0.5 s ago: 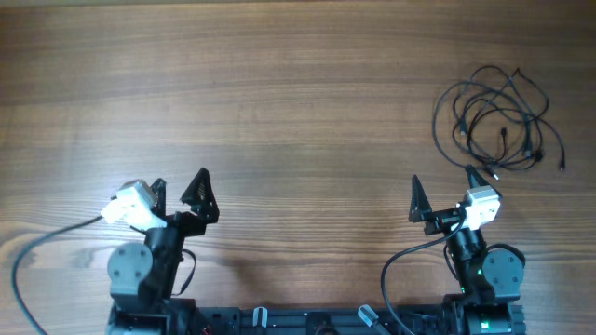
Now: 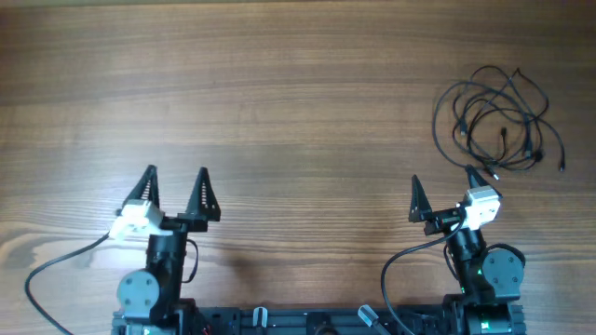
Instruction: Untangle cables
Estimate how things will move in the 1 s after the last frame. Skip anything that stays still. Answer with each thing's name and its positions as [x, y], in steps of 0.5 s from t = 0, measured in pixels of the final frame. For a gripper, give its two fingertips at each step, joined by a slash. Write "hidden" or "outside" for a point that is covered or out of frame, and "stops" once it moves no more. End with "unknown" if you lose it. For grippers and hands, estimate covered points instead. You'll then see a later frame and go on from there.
robot's left gripper: [154, 165]/[202, 167] [167, 178]/[213, 177] [167, 178]/[213, 177]

